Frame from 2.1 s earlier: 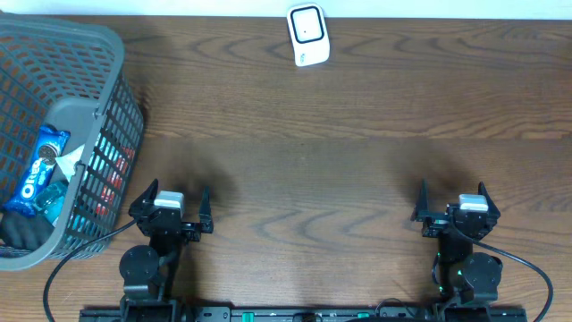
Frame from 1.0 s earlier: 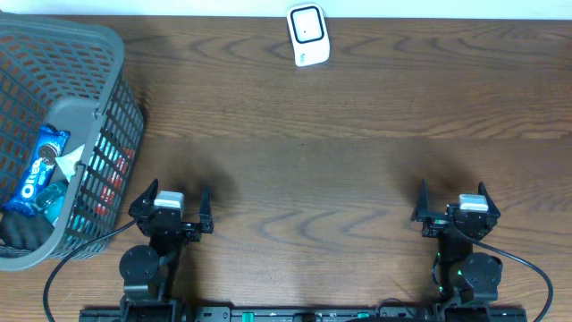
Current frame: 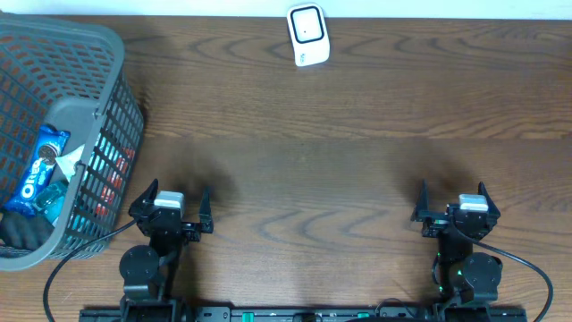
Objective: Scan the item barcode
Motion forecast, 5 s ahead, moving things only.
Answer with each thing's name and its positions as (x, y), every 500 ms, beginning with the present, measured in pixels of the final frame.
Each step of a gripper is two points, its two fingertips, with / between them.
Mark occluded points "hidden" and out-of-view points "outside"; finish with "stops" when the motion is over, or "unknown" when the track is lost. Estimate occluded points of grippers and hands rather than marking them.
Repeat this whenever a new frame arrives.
teal Listerine bottle: (54, 202) (54, 202) (54, 202) hidden (54, 202) (54, 202) (54, 202) (53, 203) (52, 203) (45, 200) (28, 191)
robot's left gripper: (158, 181)/(205, 186) (159, 183)/(205, 187) (139, 166)/(191, 165) (156, 150)/(205, 148) (11, 117)/(63, 77) outside/(10, 139) (27, 220)/(58, 182) (19, 240)/(50, 199) (35, 231)/(67, 195) (58, 234)/(83, 206) (61, 231)/(81, 209)

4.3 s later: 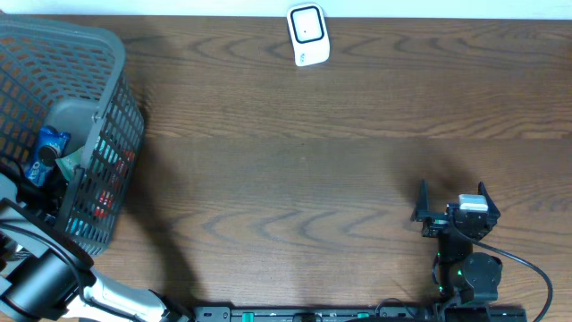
teal Listerine bottle: (52, 203) (35, 195) (17, 187) (50, 165) (157, 125) (263, 106) (304, 149) (311, 159) stops
robot's left gripper: (53, 238)/(84, 204) (61, 230)/(82, 208) (30, 212)/(53, 189) outside (87, 73)/(126, 62) (250, 105)/(281, 107) (293, 148)/(319, 145) (287, 155)/(326, 152) (90, 56)/(139, 23) (16, 165)/(15, 110) (73, 166)/(63, 129)

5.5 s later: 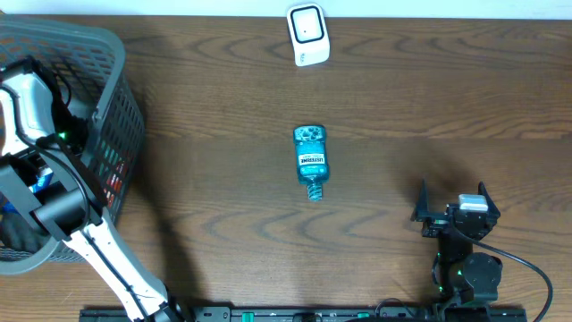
pale mint wipes packet: (85, 160) (85, 160) (88, 160) (109, 134) (131, 107) (171, 97) (284, 150) (351, 183) stops
robot's left gripper: (94, 184)/(86, 156) (97, 189)/(88, 159) (87, 180)/(84, 150) (74, 176)/(77, 157) outside (181, 88)/(194, 66) (323, 141)/(343, 134) (333, 173)/(373, 175) (283, 116)/(333, 120) (13, 136)/(56, 88) (29, 188)/(23, 141)

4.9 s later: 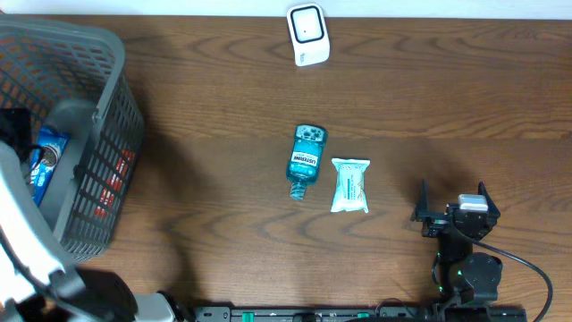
blue Oreo pack: (38, 173) (38, 173) (40, 175) (42, 181) (105, 163) (167, 146) (225, 136) (250, 155) (253, 165) (252, 167) (251, 169)
robot's left gripper: (14, 188)/(12, 136) (42, 188)/(29, 149) (48, 195)/(36, 160) (42, 188)/(41, 186) (29, 146)/(28, 143) (80, 54)/(81, 51) (226, 131)/(229, 131) (242, 155)/(264, 160) (255, 139)/(257, 140) (250, 159)/(252, 159) (234, 153)/(255, 155)

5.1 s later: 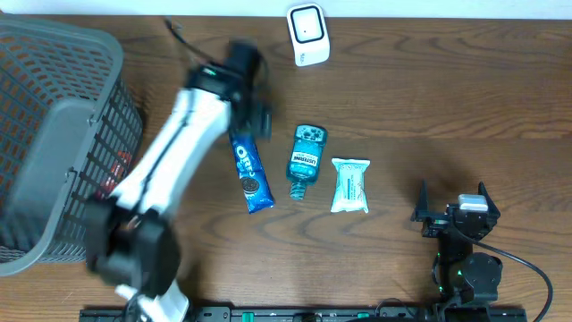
slim red packet: (109, 184) (109, 184) (118, 185) (118, 186) (118, 187) (118, 188) (116, 189) (108, 190) (96, 190) (84, 190) (82, 192)
robot's left gripper: (218, 121)/(260, 123) (22, 124)/(54, 71) (79, 170)/(51, 132) (115, 169)/(90, 148) (111, 186)/(92, 161) (114, 189)/(97, 164) (119, 185)/(101, 158) (112, 185)/(95, 154) (69, 174)/(58, 138) (78, 191)/(75, 155) (76, 189)/(72, 151)

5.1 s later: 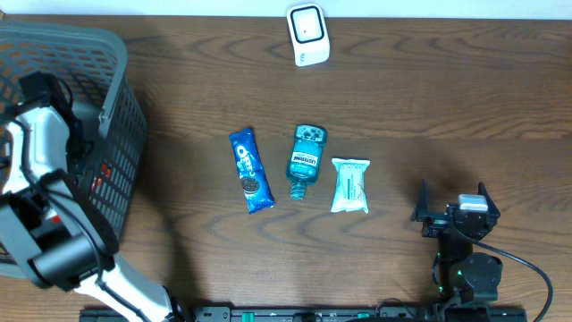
slim red packet: (81, 192) (81, 192) (81, 192) (81, 192) (81, 192) hidden hidden hidden (66, 200) (39, 152) (93, 95)
robot's left gripper: (72, 187)/(68, 148) (86, 201)/(79, 163) (95, 203)/(86, 166) (85, 211)/(78, 179) (87, 212)/(85, 176) (110, 211)/(103, 175) (116, 208)/(104, 175) (93, 209)/(88, 194) (82, 210)/(82, 209) (61, 188)/(61, 187) (96, 89)/(97, 87)

